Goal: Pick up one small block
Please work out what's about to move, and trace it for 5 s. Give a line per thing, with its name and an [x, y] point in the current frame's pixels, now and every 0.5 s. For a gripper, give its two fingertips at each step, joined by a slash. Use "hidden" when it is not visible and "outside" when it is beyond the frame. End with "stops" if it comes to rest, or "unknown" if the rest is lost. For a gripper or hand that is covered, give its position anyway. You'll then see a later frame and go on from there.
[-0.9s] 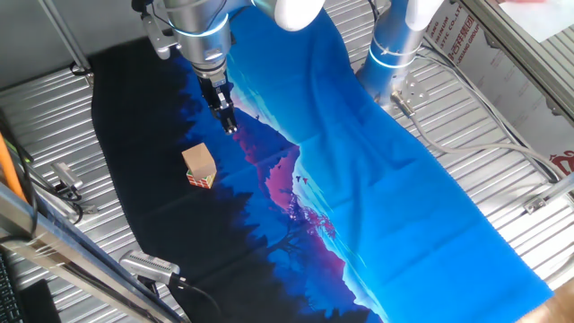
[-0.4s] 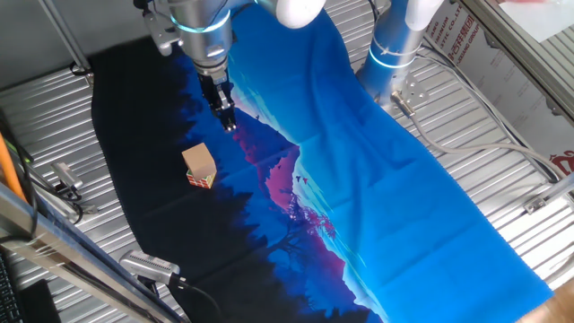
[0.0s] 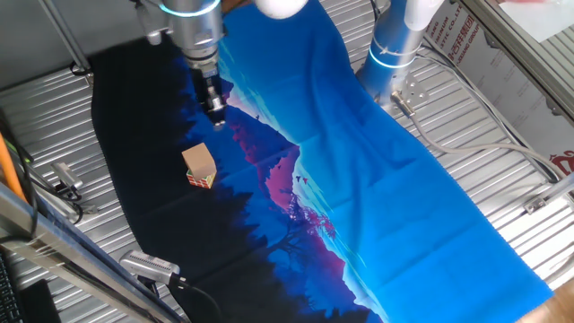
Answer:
gripper: [220, 128]/[211, 114] [197, 129]/[196, 126] [175, 132]/[175, 132] [169, 138]/[169, 138] [171, 144]/[170, 140] [182, 164]/[174, 144] [185, 173]/[173, 141] [187, 176]/[176, 144] [195, 176]/[185, 147] [196, 177]/[188, 152] [197, 178]/[189, 154]

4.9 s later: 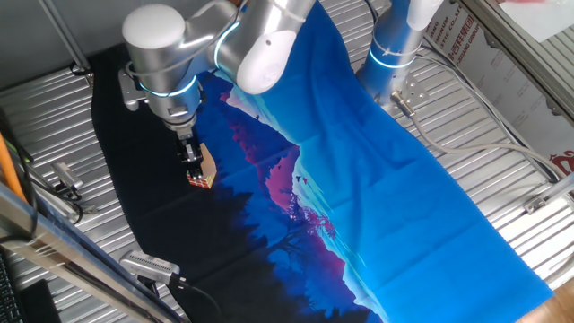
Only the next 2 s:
flat tan wooden block: [199, 161] [198, 159] [199, 149] [215, 128] [226, 118]
gripper: [197, 178]/[189, 154] [195, 175]/[189, 155] [192, 162]/[186, 142] [210, 138]/[204, 119] [222, 127]/[215, 108]

